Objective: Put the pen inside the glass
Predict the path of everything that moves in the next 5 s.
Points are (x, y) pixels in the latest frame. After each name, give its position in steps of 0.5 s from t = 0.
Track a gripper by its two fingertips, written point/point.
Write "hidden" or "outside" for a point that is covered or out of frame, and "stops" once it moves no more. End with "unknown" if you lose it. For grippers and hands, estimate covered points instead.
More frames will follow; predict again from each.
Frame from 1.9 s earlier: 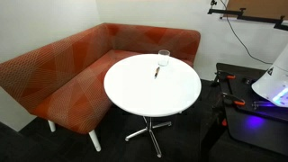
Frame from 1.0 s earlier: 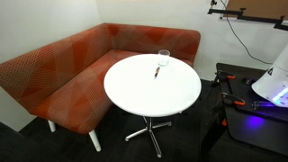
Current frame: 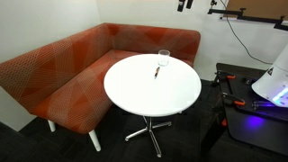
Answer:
gripper: (187, 8)/(180, 11) (187, 7)/(178, 9) (184, 17)/(172, 18) (186, 28)/(171, 29) (188, 36)/(172, 38) (188, 38)/(172, 38) (183, 47)/(167, 45) (176, 52)/(161, 50) (169, 58)/(155, 56) (166, 64)/(153, 63) (165, 69)/(152, 68)

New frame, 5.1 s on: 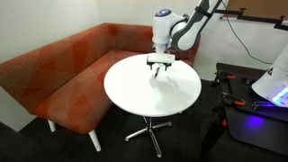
orange and black pen: (157, 73) (157, 73) (156, 72) (156, 70) (155, 68) (158, 61) (160, 55) (162, 51) (164, 46) hidden hidden
gripper: (165, 69)/(152, 69) (162, 71)/(150, 70) (157, 71)/(150, 71) (155, 71)/(153, 71) (155, 69)/(153, 68) (159, 60)/(157, 59) (162, 53)/(160, 52) (165, 47)/(162, 47) (168, 44)/(165, 43) (174, 37)/(172, 36) (178, 28)/(176, 28)

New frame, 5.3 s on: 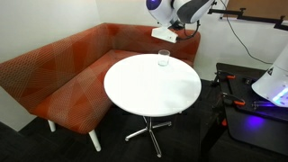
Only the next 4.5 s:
gripper: (178, 29)/(175, 29) (176, 30)/(174, 29) (173, 29)/(171, 29) (172, 33)/(169, 32) (171, 35)/(168, 35) (170, 39)/(168, 39) (169, 41)/(167, 41) (167, 43)/(165, 43) (168, 44)/(160, 43) (172, 34)/(159, 32)

